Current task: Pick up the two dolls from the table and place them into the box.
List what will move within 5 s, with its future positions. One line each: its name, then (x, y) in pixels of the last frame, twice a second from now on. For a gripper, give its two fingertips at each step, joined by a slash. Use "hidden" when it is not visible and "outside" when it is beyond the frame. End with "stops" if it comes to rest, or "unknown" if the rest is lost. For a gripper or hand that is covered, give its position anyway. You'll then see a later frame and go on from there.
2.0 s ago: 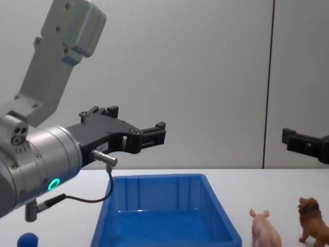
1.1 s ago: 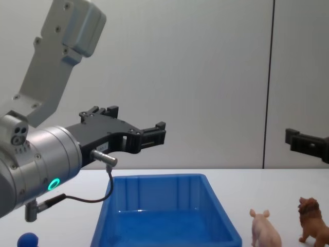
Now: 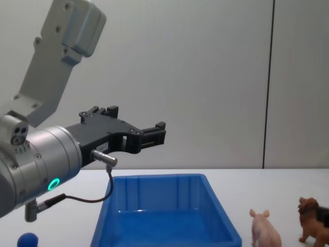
brown toy lion: (316, 224) (316, 224) (316, 224) (310, 200) (285, 156) (237, 155) (184, 214) (163, 238) stops
right gripper: (320, 214)/(328, 208) (313, 233)/(328, 226) (316, 242)/(328, 236) (312, 215)/(326, 210) (287, 169)/(305, 166) (242, 147)/(262, 144) (195, 153)/(222, 150) (194, 157)/(227, 153) (233, 163)/(270, 158) (256, 198)/(294, 190) (256, 228)/(292, 219)

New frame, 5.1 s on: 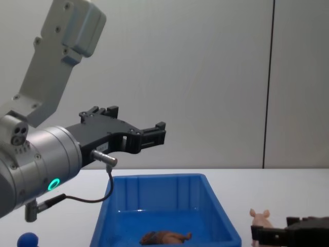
pink toy pig: (265, 233) (262, 215) (258, 197) (239, 192) (195, 206) (176, 221) (174, 224) stops
left gripper: (114, 112)/(161, 130) (114, 112)/(161, 130) (114, 112)/(161, 130) (114, 112)/(161, 130) (114, 112)/(161, 130) (114, 112)/(161, 130) (112, 112)/(159, 130) (109, 112)/(157, 131) (85, 124)/(132, 145) (42, 161)/(92, 182) (21, 204)/(70, 224)
right gripper: (256, 233)/(291, 224) (255, 218)/(285, 211) (254, 203)/(279, 197) (236, 185)/(259, 181) (195, 165)/(218, 161) (176, 165)/(210, 160) (203, 159)/(239, 153) (241, 149)/(276, 144) (261, 144)/(296, 139) (265, 143)/(300, 137) (266, 143)/(301, 137)

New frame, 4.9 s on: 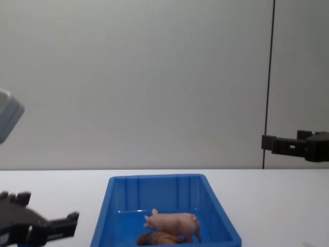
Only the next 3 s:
blue round-headed toy: (28, 246) (28, 246) (28, 246) (28, 246) (34, 217) (52, 181) (111, 146)
left gripper: (24, 199)/(73, 219) (7, 226)/(57, 242) (3, 236)/(51, 246) (10, 245)/(42, 246) (21, 218)/(47, 222) (41, 182)/(67, 191) (100, 143)/(127, 155)

